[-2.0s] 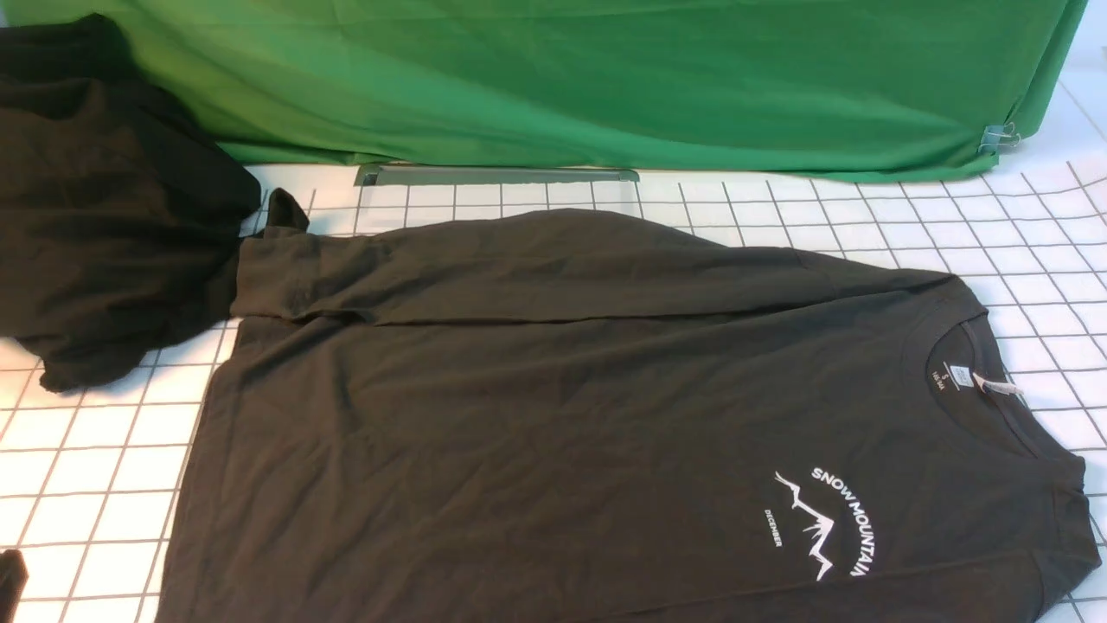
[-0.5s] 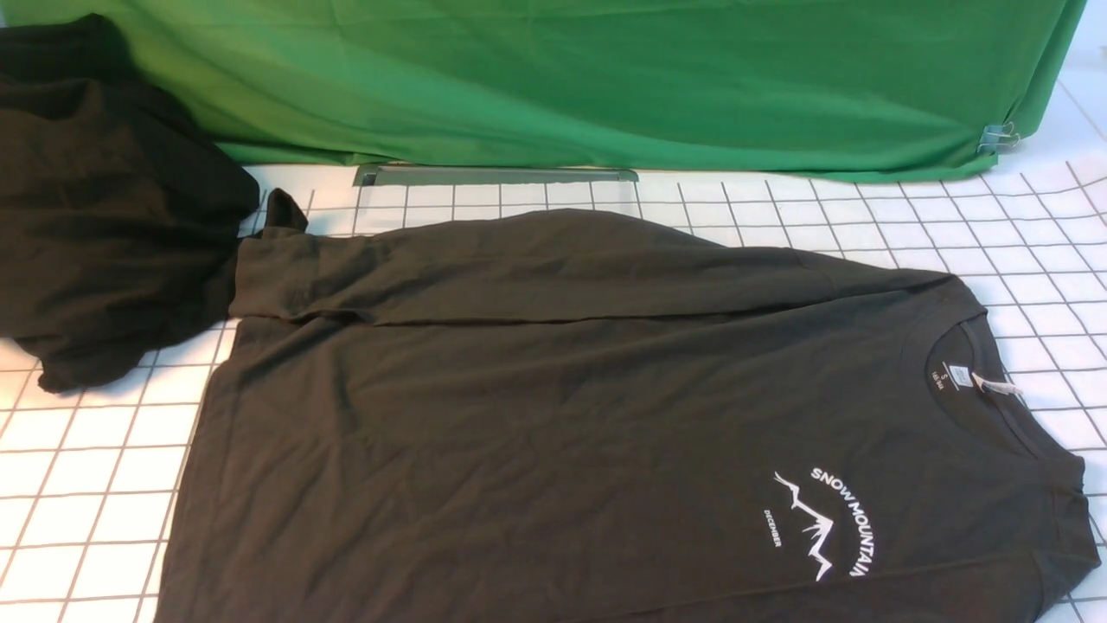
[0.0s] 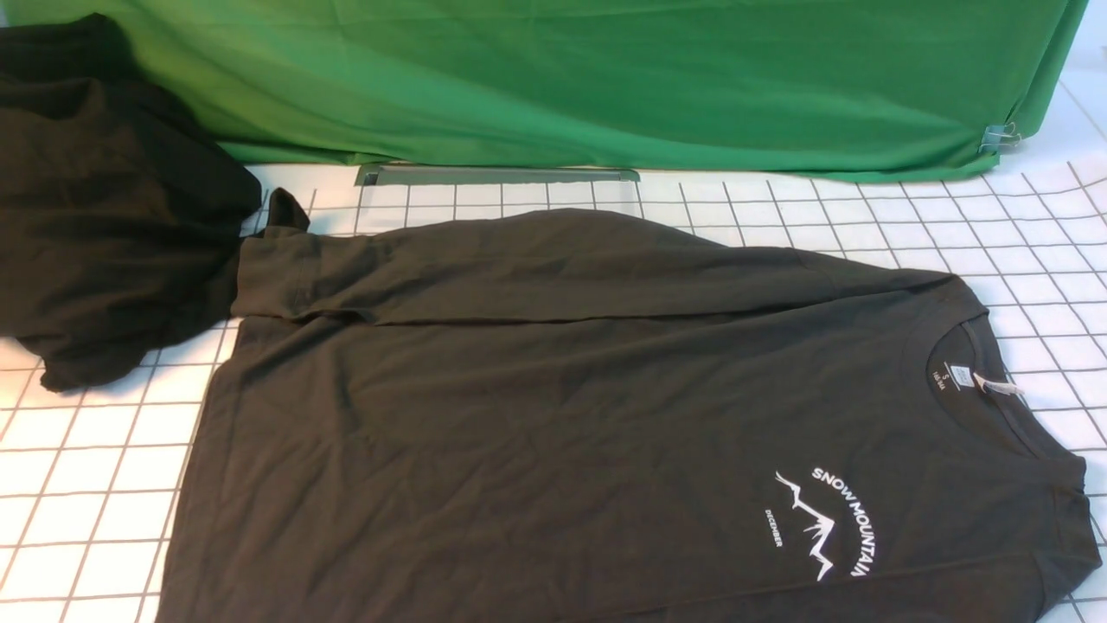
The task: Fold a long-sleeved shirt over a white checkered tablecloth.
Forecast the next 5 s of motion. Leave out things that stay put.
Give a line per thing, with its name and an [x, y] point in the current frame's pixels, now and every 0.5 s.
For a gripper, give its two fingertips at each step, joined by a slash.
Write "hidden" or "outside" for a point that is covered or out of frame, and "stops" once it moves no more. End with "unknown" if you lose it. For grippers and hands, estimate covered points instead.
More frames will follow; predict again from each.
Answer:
dark gray long-sleeved shirt: [605, 459] [605, 459] [605, 459] [605, 459] [605, 456] [598, 445] [574, 431] stops
robot's left gripper: outside outside outside outside outside [271, 318]/[275, 319] [229, 279]/[233, 279] [232, 287]/[236, 287] [227, 287]/[231, 287] [232, 276]/[235, 276] [234, 271]/[237, 271]
robot's right gripper: outside outside [1017, 456]/[1018, 456] [1002, 442]/[1004, 442] [1001, 439]/[1005, 438] [987, 536]/[993, 534] outside/[1015, 621] outside [669, 578]/[697, 549] [679, 594]/[708, 565] [672, 599]/[701, 572]

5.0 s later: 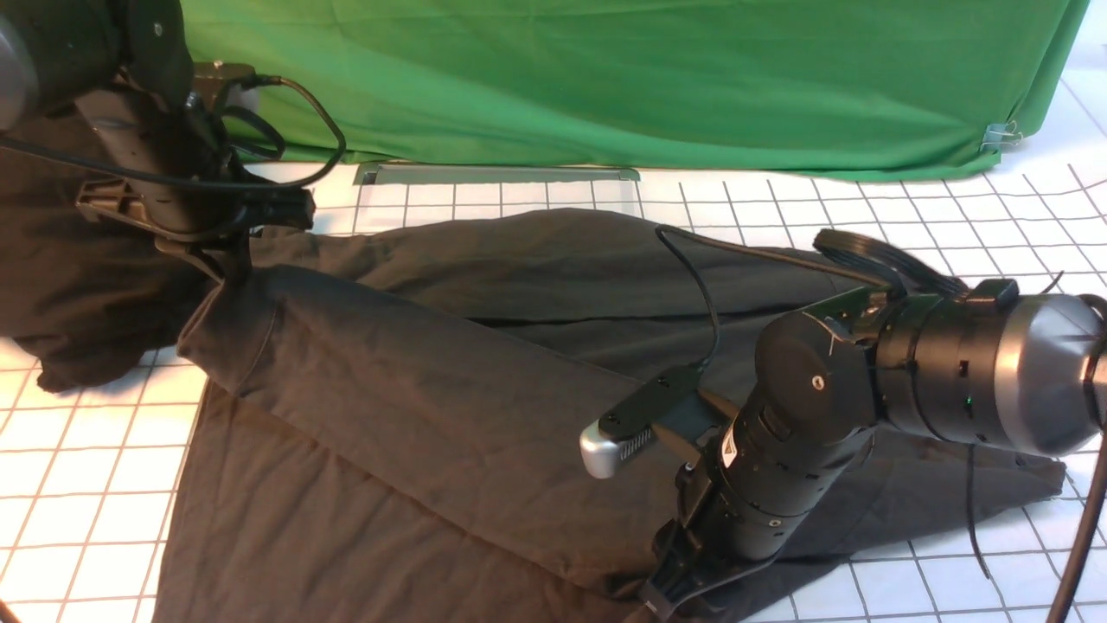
dark gray long-sleeved shirt: [574, 431] [574, 431] [586, 441] [591, 448] [595, 456] stops
robot's left gripper: [234, 271]/[237, 271] [235, 271]/[238, 271] [250, 281]/[254, 281] [250, 286]/[253, 286] [253, 311]/[256, 311] [258, 315]/[261, 316] [228, 307]/[266, 312] [211, 270]/[269, 273] [233, 312]/[283, 307] [237, 308]/[283, 297] [243, 257]/[248, 257]
robot's right gripper: [672, 599]/[701, 572] [691, 587]/[693, 586] outside outside outside outside outside [843, 542]/[903, 494] [888, 503]/[952, 462] [888, 503]/[952, 462] [895, 494]/[959, 452]

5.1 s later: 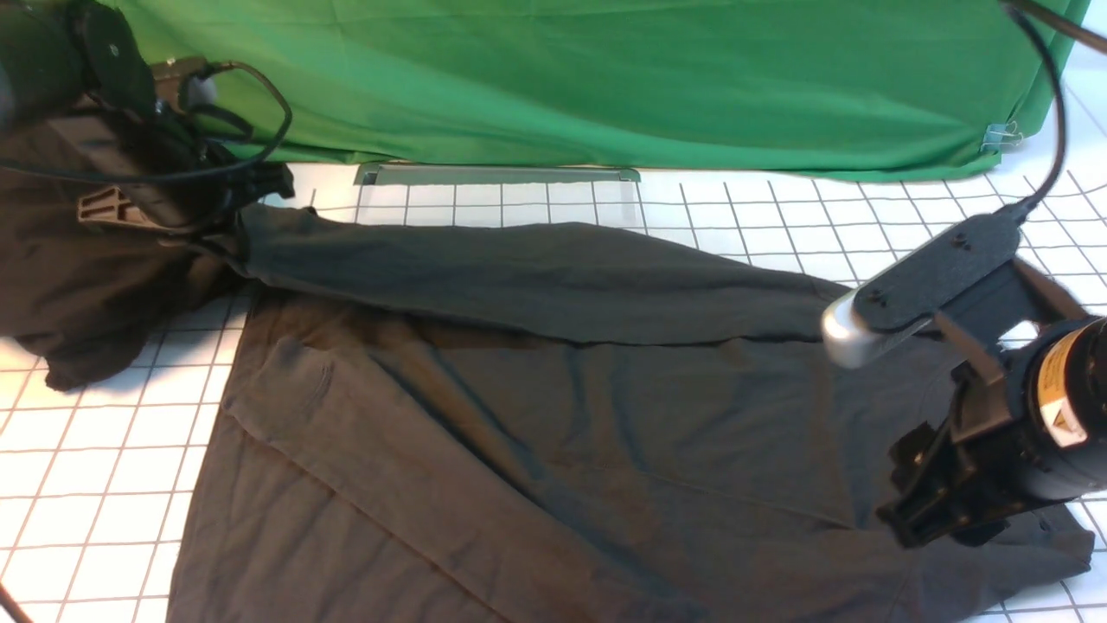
robot's left gripper: [238, 250]/[242, 249] [247, 286]/[258, 284] [241, 271]/[245, 270] [197, 332]/[202, 331] [162, 326]/[168, 326] [168, 327]/[174, 326] [171, 343]/[177, 343] [197, 498]/[203, 497] [201, 516]/[207, 515] stops
robot's right gripper: [906, 484]/[970, 443] [946, 464]/[1015, 431] [956, 374]/[1024, 340] [881, 333]/[935, 313] [825, 364]/[873, 347] [810, 374]/[854, 357] [851, 343]/[854, 342] [873, 367]/[879, 365] [832, 253]/[883, 240] [660, 288]/[701, 271] [670, 290]/[673, 289]

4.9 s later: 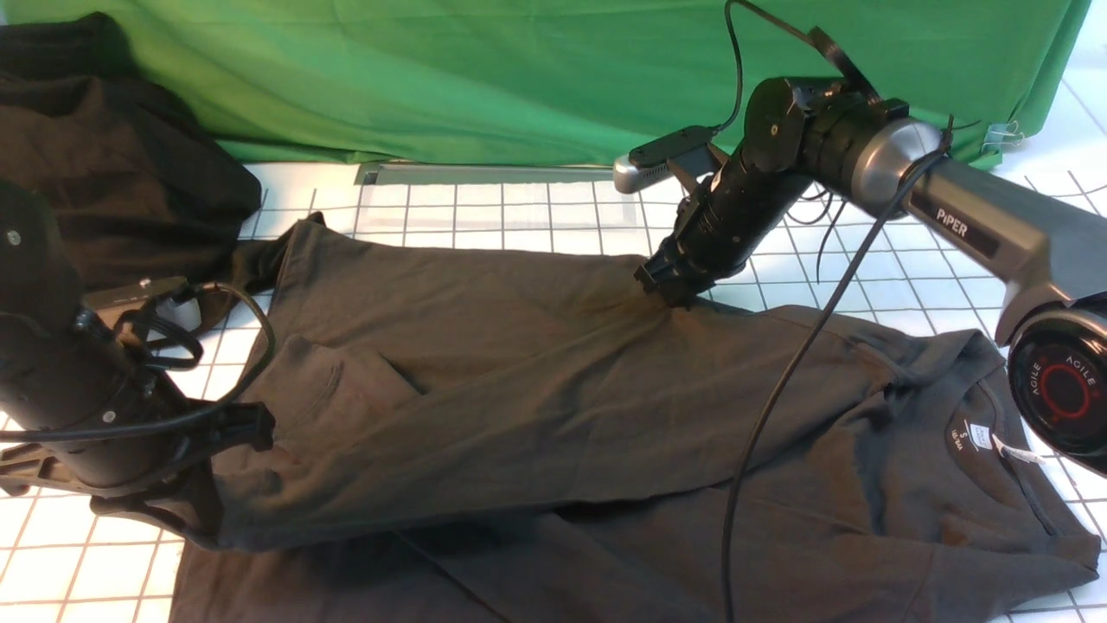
robot's left gripper: [202, 520]/[208, 519] [214, 510]/[219, 509] [175, 525]/[242, 514] [188, 464]/[257, 455] [261, 494]/[261, 493] [240, 499]/[240, 499] [196, 562]/[196, 562] outside outside outside outside
robot's right gripper: [667, 294]/[676, 289] [693, 244]/[696, 243] [698, 250]/[722, 238] [842, 216]/[842, 216] [840, 353]/[881, 342] [902, 310]/[904, 309] [925, 328]/[966, 313] [970, 385]/[972, 384] [889, 454]/[893, 452] [798, 566]/[803, 558] outside

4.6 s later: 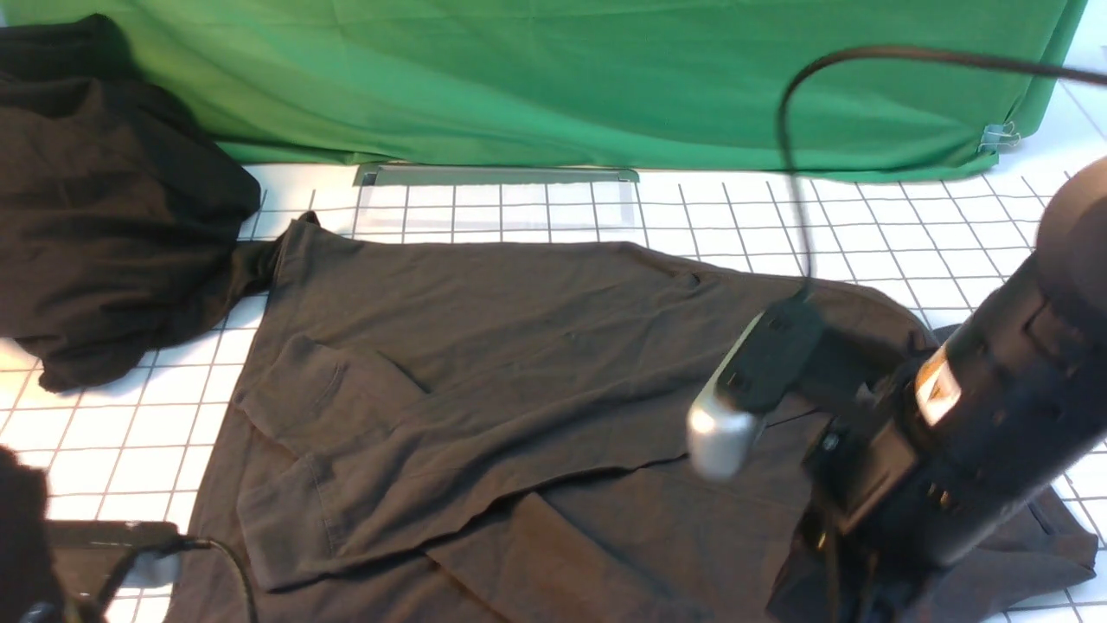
dark gray long-sleeved shirt: [600, 462] [602, 474] [605, 487] [607, 484] [611, 470] [614, 457] [617, 444] [621, 431] [624, 418] [628, 404] [631, 391]
robot's left gripper: outside outside outside [105, 513]/[110, 513] [201, 287]/[205, 287] [251, 264]/[255, 263] [193, 220]/[249, 215] [323, 271]/[324, 271] [350, 453]/[350, 454] [341, 468]/[342, 468] [342, 468]/[343, 468]
robot's right gripper: [784, 606]/[790, 595] outside outside [825, 610]/[828, 604] [758, 307]/[761, 304] [694, 277]/[701, 272] [698, 231]/[726, 212] [886, 290]/[887, 289] [845, 361]/[876, 346] [863, 378]/[865, 377] [918, 296]/[918, 296]

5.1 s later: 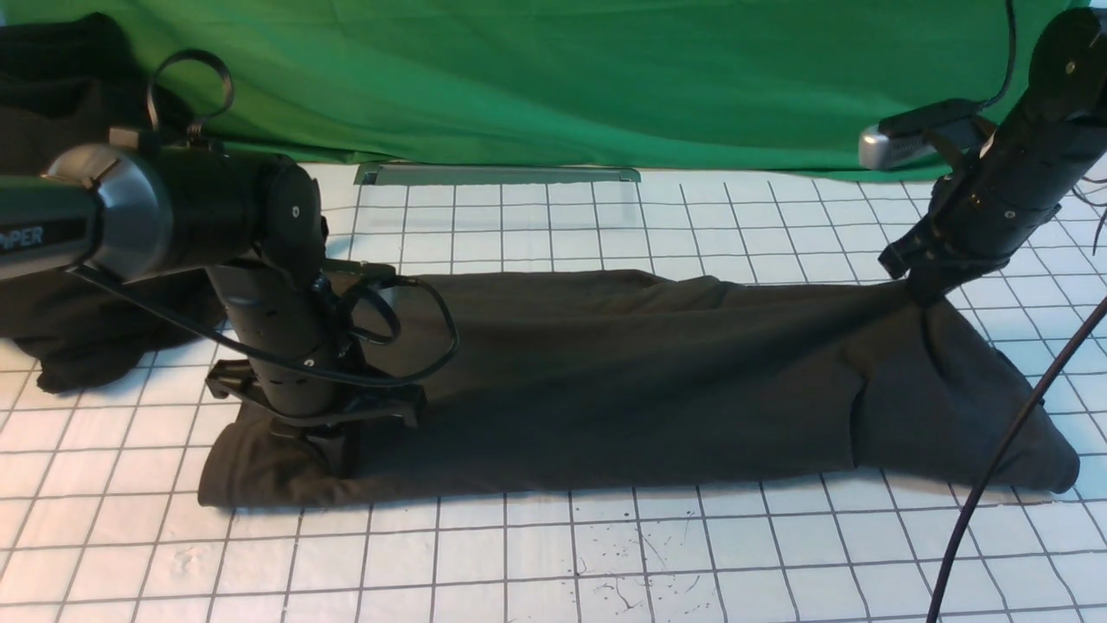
robot's left gripper: [342, 468]/[343, 468] [345, 470]/[346, 470] [356, 415]/[357, 415] [373, 467]/[374, 467] [376, 470]/[377, 470] [372, 466]/[373, 466] [296, 246]/[297, 246] [287, 267]/[329, 267] [307, 283]/[323, 283] [293, 234]/[296, 234] [289, 244]/[293, 244]
robot's right gripper: [921, 295]/[922, 295] [935, 268]/[972, 259] [1104, 361]/outside [1037, 467]/[1099, 481] outside outside [994, 198]/[1016, 192] [748, 266]/[772, 255] [731, 264]/[760, 251] [705, 244]/[735, 233] [677, 297]/[711, 283]

